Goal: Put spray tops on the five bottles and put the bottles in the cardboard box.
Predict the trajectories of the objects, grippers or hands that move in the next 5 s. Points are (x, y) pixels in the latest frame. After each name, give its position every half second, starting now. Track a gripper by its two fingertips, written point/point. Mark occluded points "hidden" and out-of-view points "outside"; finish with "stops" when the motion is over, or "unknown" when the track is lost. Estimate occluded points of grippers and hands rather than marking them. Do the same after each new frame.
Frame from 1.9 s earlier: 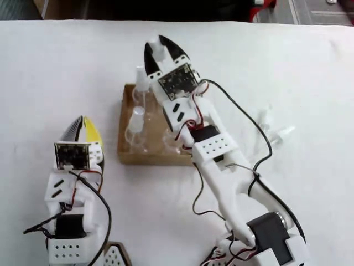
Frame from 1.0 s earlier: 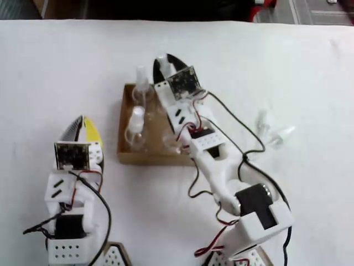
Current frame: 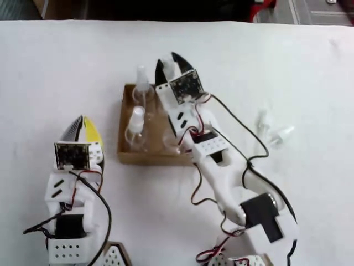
white spray top: (169, 71) (167, 79) stops
white spray top: (280, 136) (280, 136) (280, 136) (280, 136) (280, 136) (280, 136) (280, 136) (280, 136) (286, 121) (296, 96) (245, 57)
right gripper: (159, 59)/(172, 52) (166, 47)/(180, 40) (262, 63)/(277, 62) (319, 99)/(333, 104) (309, 107)/(322, 114) (300, 115)/(312, 124) (294, 121)/(304, 128) (293, 122)/(300, 128) (297, 106)/(304, 113) (302, 81)/(310, 87) (252, 22)/(262, 24)

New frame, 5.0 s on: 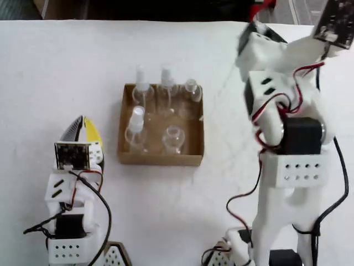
white spray top: (245, 57) (206, 59) (205, 36) (203, 24) (199, 22) (197, 30) (196, 53) (188, 66) (185, 78) (187, 86) (190, 90)
right gripper: (252, 22)/(262, 24) (207, 30)/(220, 33) (196, 23)/(212, 21) (195, 10)/(210, 7) (190, 9)/(206, 6) (189, 18)/(204, 14) (187, 42)/(200, 38) (178, 55)/(190, 51) (176, 68)/(188, 64) (178, 75)/(191, 70) (180, 78)/(194, 72)

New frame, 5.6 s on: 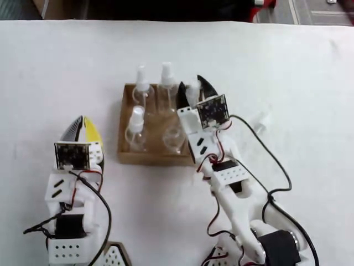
white spray top: (262, 124) (262, 124) (262, 124) (262, 124) (262, 124) (261, 124) (261, 123) (261, 119) (263, 113) (263, 99) (266, 105)
right gripper: (182, 81)/(198, 75) (215, 73)/(232, 71) (247, 65)/(267, 67) (273, 64)/(293, 69) (270, 90)/(288, 96) (267, 108)/(282, 113) (264, 111)/(275, 116) (263, 107)/(273, 112) (265, 98)/(275, 103) (266, 80)/(276, 85) (268, 81)/(281, 85)

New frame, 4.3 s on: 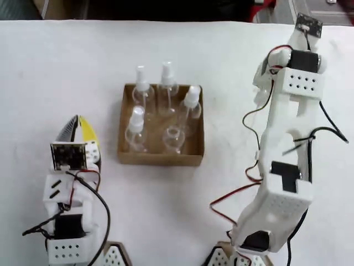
white spray top: (262, 96) (265, 103) (257, 102) (233, 90) (209, 78) (189, 76) (174, 89) (160, 102) (158, 108) (165, 110) (172, 111)
right gripper: (264, 80)/(274, 85) (267, 81)/(279, 85) (258, 77)/(272, 81) (232, 69)/(246, 69) (206, 60)/(220, 57) (182, 61)/(196, 56) (164, 78)/(177, 70) (145, 94)/(158, 84) (143, 101)/(155, 91) (152, 102)/(164, 94) (161, 103)/(173, 97)

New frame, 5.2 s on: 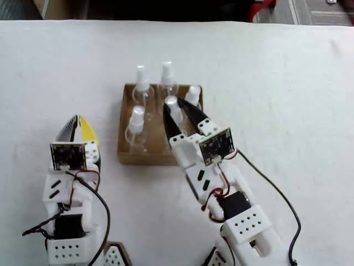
white spray top: (175, 111) (175, 116) (177, 120) (177, 121) (174, 122) stops
right gripper: (165, 103)/(177, 98) (166, 109)/(178, 103) (169, 111)/(188, 101) (169, 111)/(191, 100) (176, 111)/(199, 99) (190, 109)/(216, 98) (199, 107)/(220, 100) (201, 108)/(216, 102) (203, 107)/(222, 101) (213, 106)/(219, 103) (221, 104)/(226, 102)

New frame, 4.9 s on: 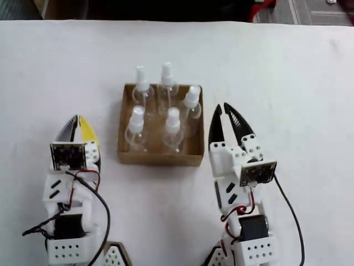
left gripper: (77, 115)/(80, 115) (73, 116)/(77, 116) (72, 116)/(75, 116) (74, 119)/(77, 119) (72, 119)/(76, 119) (75, 119)/(79, 119) (69, 111)/(73, 111) (43, 116)/(47, 116) (54, 148)/(58, 149) (77, 154)/(80, 155) (88, 156)/(92, 156)
right gripper: (219, 104)/(225, 103) (227, 103)/(232, 102) (230, 105)/(235, 104) (228, 110)/(233, 110) (223, 113)/(228, 113) (227, 112)/(231, 112) (240, 109)/(244, 109) (266, 135)/(273, 135) (271, 167)/(278, 166) (258, 151)/(264, 150) (248, 142)/(253, 142)

